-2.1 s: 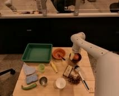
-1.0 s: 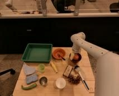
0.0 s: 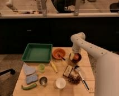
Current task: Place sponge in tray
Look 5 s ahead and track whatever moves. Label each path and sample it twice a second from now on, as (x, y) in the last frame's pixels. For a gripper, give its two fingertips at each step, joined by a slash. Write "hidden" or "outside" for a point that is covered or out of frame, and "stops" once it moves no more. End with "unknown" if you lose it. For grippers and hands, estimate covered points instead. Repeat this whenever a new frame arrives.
robot's right gripper: (71, 59)/(79, 53) (71, 59)/(79, 53) (71, 60)/(79, 53) (71, 61)/(78, 53) (69, 64)/(75, 54) (66, 65)/(71, 54) (63, 70)/(66, 57) (60, 72)/(61, 58) (56, 74)/(56, 60) (53, 76)/(51, 61) (51, 76)/(49, 62)

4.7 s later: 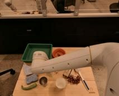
robot's right gripper: (51, 76)/(50, 61) (51, 76)/(49, 62) (50, 77)/(48, 62) (45, 77)/(41, 63) (40, 78)/(35, 64) (36, 80)/(31, 67) (34, 82)/(29, 69) (34, 82)/(28, 70) (33, 81)/(28, 70) (33, 82)/(29, 70) (33, 83)/(30, 70)

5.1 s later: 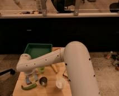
blue sponge: (32, 79) (32, 79) (32, 79) (32, 79) (32, 79) (32, 79) (30, 79) (31, 78) (31, 76) (31, 75) (30, 73)
robot's right gripper: (33, 83)/(30, 71) (33, 83)/(30, 71) (32, 83)/(29, 71) (33, 82)/(29, 70) (33, 82)/(29, 71) (33, 82)/(30, 72) (32, 79)/(31, 75) (32, 76)/(31, 76) (32, 75)/(32, 74) (33, 73)/(32, 72) (32, 72)/(32, 71)

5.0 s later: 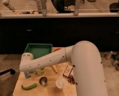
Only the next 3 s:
blue sponge: (30, 73) (29, 70) (27, 64) (31, 60) (34, 56) (37, 54) (38, 55)
robot's right gripper: (32, 72)/(32, 71) (30, 69)/(30, 68) (29, 63)/(29, 62) (30, 59)/(30, 58) (35, 55)/(35, 54) (38, 54)/(38, 53) (39, 54)/(39, 54)

